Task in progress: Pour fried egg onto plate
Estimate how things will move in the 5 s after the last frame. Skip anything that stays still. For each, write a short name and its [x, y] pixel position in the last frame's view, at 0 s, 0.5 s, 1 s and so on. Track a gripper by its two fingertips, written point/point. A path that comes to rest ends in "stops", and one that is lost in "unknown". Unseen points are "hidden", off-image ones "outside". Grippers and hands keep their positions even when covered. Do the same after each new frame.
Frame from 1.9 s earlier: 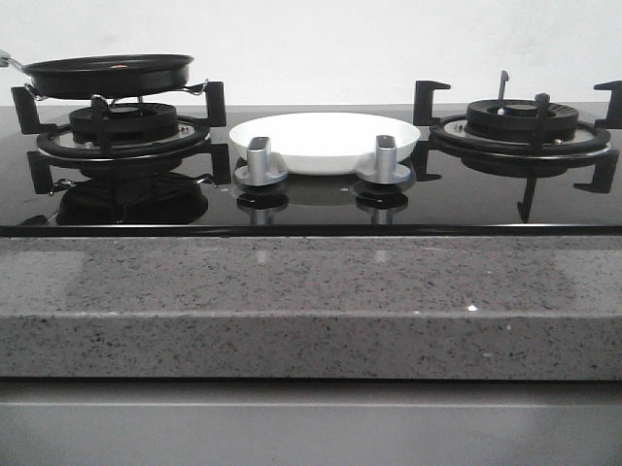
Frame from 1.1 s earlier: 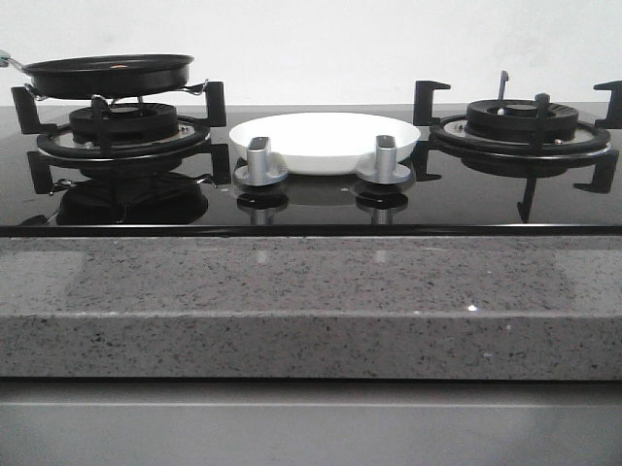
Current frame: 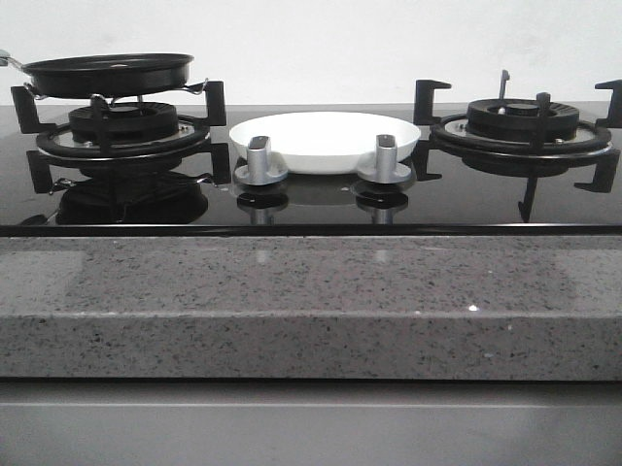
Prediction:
white plate: [325, 142] [325, 142] [325, 142] [325, 142] [325, 142] [325, 142] [325, 142] [326, 138] [335, 117] stops
robot's right gripper: outside outside outside outside outside [416, 38]/[456, 39] [389, 108]/[417, 106] [391, 127]/[406, 126] [398, 101]/[400, 101] outside [438, 53]/[441, 54]

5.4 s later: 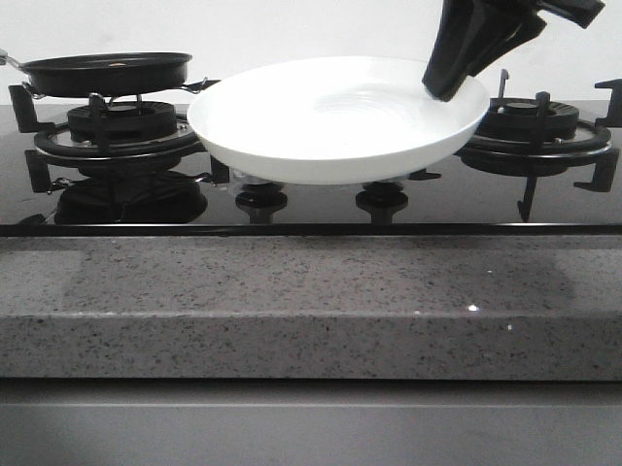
black frying pan: [107, 76] [107, 76] [107, 76] [108, 69] [108, 61] [131, 45] [185, 13] [269, 4] [281, 7] [277, 8] hidden
fried egg: [117, 72] [117, 72] [117, 72] hidden hidden hidden [214, 9] [281, 8] [308, 52] [335, 105] [341, 110]

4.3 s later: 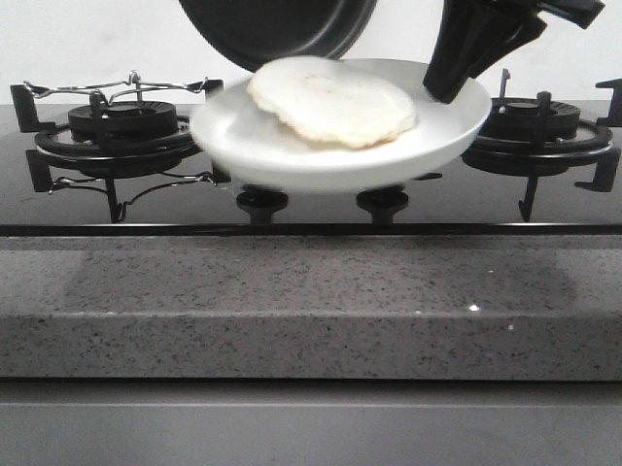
black frying pan: [277, 8] hidden hidden [117, 19] [114, 55] [110, 71] stops
fried egg: [332, 103] [338, 108] [344, 113] stops

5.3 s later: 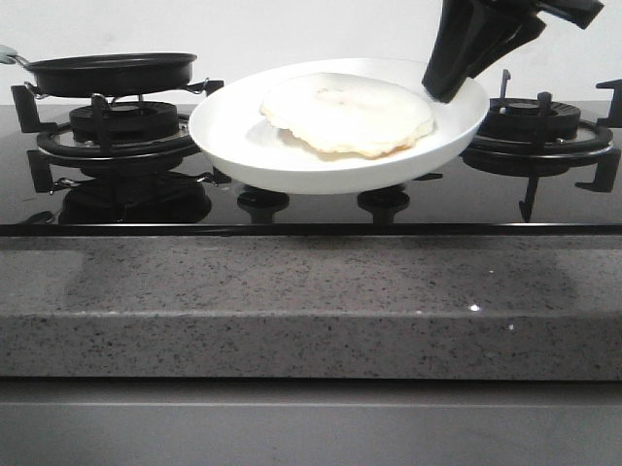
white plate: [339, 125] [336, 99] [333, 73] [330, 47] [324, 86] [319, 126] [317, 143] stops
fried egg: [347, 115] [343, 88] [340, 62] [336, 36] [330, 77] [324, 118] [322, 135] stops
robot's right gripper: [438, 81]/[441, 82] [438, 81]/[441, 82] [437, 82]/[440, 82] [422, 27]/[425, 28] [397, 87]/[400, 88] [393, 119]/[403, 122] [419, 92]/[430, 96] [459, 24]/[459, 24] outside outside outside

